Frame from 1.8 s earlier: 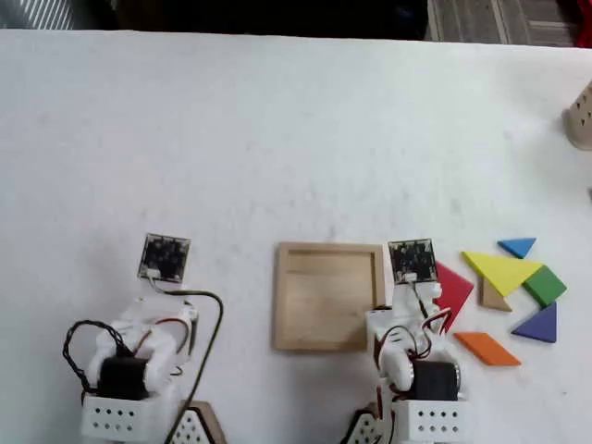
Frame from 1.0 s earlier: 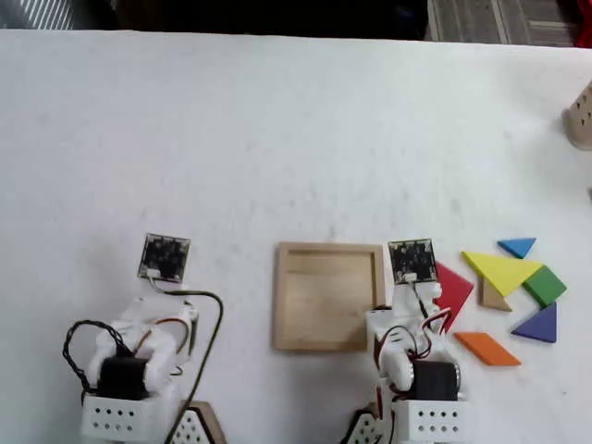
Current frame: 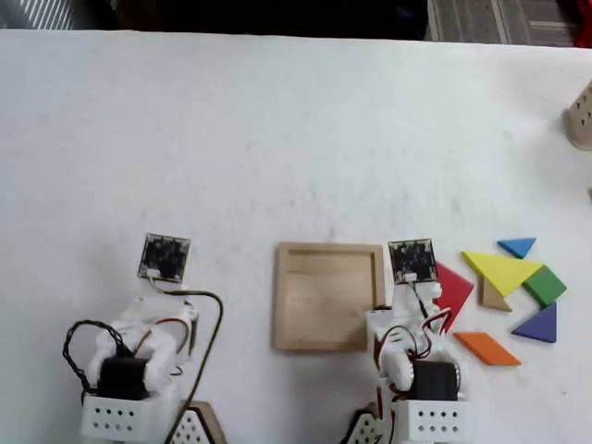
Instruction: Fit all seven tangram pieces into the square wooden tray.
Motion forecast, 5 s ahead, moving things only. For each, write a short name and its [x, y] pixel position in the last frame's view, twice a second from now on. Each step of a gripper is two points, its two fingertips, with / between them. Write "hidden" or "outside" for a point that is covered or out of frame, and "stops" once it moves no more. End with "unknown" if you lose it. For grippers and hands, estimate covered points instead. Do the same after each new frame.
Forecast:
square wooden tray: [331, 297] [331, 297] [331, 297] [331, 297] [331, 297] [331, 297] [331, 297] [331, 297] [331, 297] [331, 297] [321, 273]
left gripper: [176, 302]/[187, 303] [172, 295]/[184, 297] [167, 283]/[182, 285] [159, 250]/[181, 250] [156, 232]/[186, 232] [176, 252]/[197, 251] [180, 253]/[201, 255] [179, 253]/[199, 255] stops
right gripper: [381, 306]/[403, 304] [381, 306]/[403, 304] [381, 306]/[403, 304] [381, 306]/[403, 304] [380, 306]/[403, 304] [376, 304]/[399, 301] [380, 283]/[403, 280] [388, 263]/[411, 261] [376, 270]/[399, 267] [370, 269]/[390, 268] [367, 256]/[383, 259]

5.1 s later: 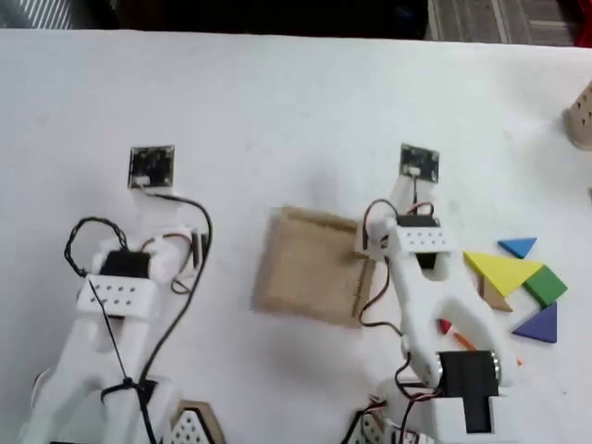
square wooden tray: [318, 267] [308, 274] [298, 281] [294, 284] stops
large red triangle: [448, 292] [448, 292] [448, 292] [448, 292] [449, 291] [452, 289] [458, 287] [463, 284] [464, 281] [457, 280] [446, 290]
right gripper: [366, 253]/[381, 257] [356, 250]/[373, 250] [346, 247]/[365, 243] [377, 266]/[401, 260] [416, 284]/[445, 275] [436, 290]/[469, 281] [446, 295]/[480, 288] [453, 296]/[486, 292] [458, 295]/[489, 291] [461, 292]/[491, 285] [445, 288]/[476, 291]

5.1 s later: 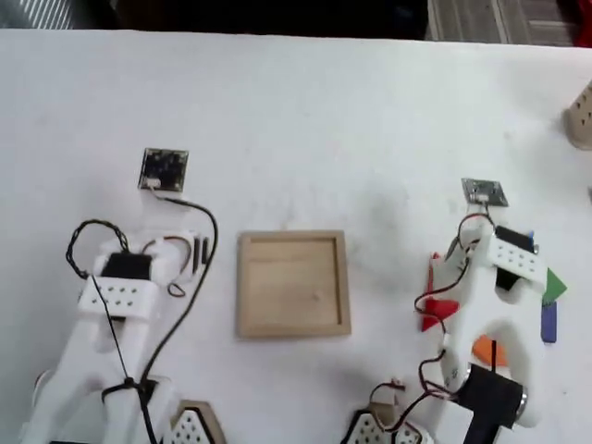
large red triangle: [444, 293] [444, 290] [445, 288] [444, 288] [441, 287] [441, 284] [432, 273] [415, 257] [398, 241] [399, 239] [401, 236]
right gripper: [441, 288]/[473, 292] [431, 290]/[462, 293] [431, 288]/[467, 295] [430, 287]/[466, 297] [423, 286]/[461, 297] [418, 287]/[462, 297] [410, 277]/[454, 283] [399, 258]/[438, 259] [388, 239]/[421, 234] [390, 234]/[423, 229] [392, 229]/[426, 224]

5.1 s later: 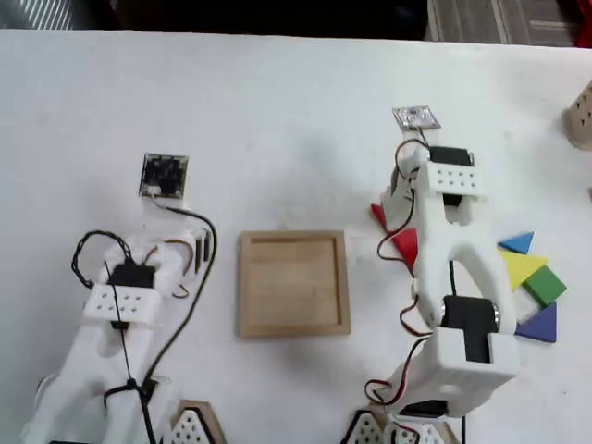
large red triangle: [401, 236] [402, 232] [404, 230] [407, 228] [407, 227] [410, 235] [406, 247] [377, 250] [309, 278] [287, 286] [283, 281]
left gripper: [182, 248]/[198, 251] [184, 248]/[199, 252] [184, 248]/[199, 252] [184, 248]/[199, 252] [184, 248]/[199, 252] [184, 248]/[199, 252] [184, 248]/[199, 252] [183, 243]/[198, 246] [175, 239]/[190, 241] [176, 239]/[191, 241] [184, 244]/[199, 247]
right gripper: [392, 228]/[426, 223] [395, 236]/[430, 224] [397, 234]/[431, 222] [401, 226]/[432, 214] [402, 226]/[432, 213] [398, 236]/[420, 223] [391, 240]/[409, 232] [369, 233]/[385, 231] [300, 260]/[314, 256] [301, 252]/[320, 246] [339, 230]/[365, 225]

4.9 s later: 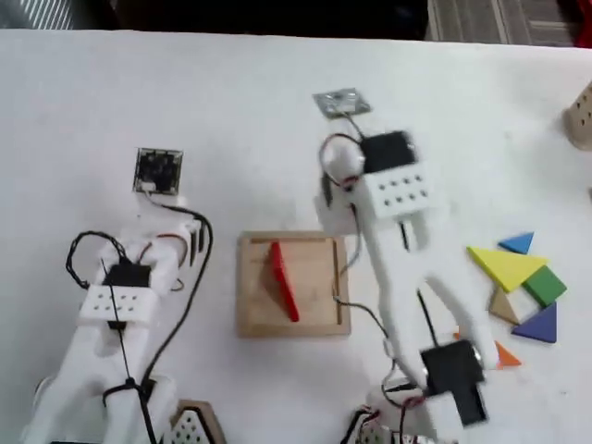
large red triangle: [284, 281] [278, 283] [272, 284] stops
left gripper: [178, 240]/[192, 242] [210, 261]/[223, 265] [242, 282]/[253, 288] [221, 272]/[234, 275] [200, 262]/[214, 263] [174, 253]/[189, 251] [260, 302]/[269, 308] [278, 308]/[286, 315] [279, 298]/[287, 304] [285, 287]/[293, 292] [308, 299]/[315, 305]
right gripper: [331, 225]/[357, 218] [369, 253]/[396, 252] [407, 281]/[436, 286] [346, 290]/[366, 289] [284, 300]/[297, 293] [295, 280]/[309, 274] [391, 263]/[420, 269] [417, 258]/[452, 267] [420, 259]/[456, 268] stops

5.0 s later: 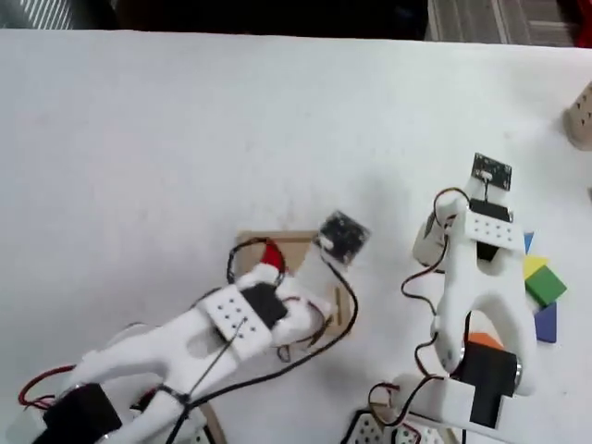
square wooden tray: [294, 284] [294, 284] [294, 284] [294, 284] [294, 284] [295, 284] [297, 283] [299, 281] [305, 275] stops
large red triangle: [269, 282] [272, 279] [277, 274] [282, 267] [287, 262] [292, 260] [296, 259] [299, 252] [307, 246] stops
left gripper: [308, 300]/[315, 305] [302, 292]/[309, 298] [299, 285]/[307, 290] [301, 277]/[308, 283] [300, 271]/[307, 276] [288, 269]/[295, 274] [275, 267]/[283, 271] [283, 266]/[292, 270] [286, 258]/[295, 262] [260, 248]/[269, 251] [253, 248]/[263, 251]
right gripper: [423, 260]/[459, 270] [423, 260]/[459, 270] [423, 260]/[459, 270] [423, 260]/[459, 270] [423, 260]/[459, 270] [423, 260]/[459, 270] [423, 260]/[459, 269] [423, 260]/[459, 269] [427, 260]/[463, 269] [462, 264]/[497, 271] [520, 277]/[549, 292]

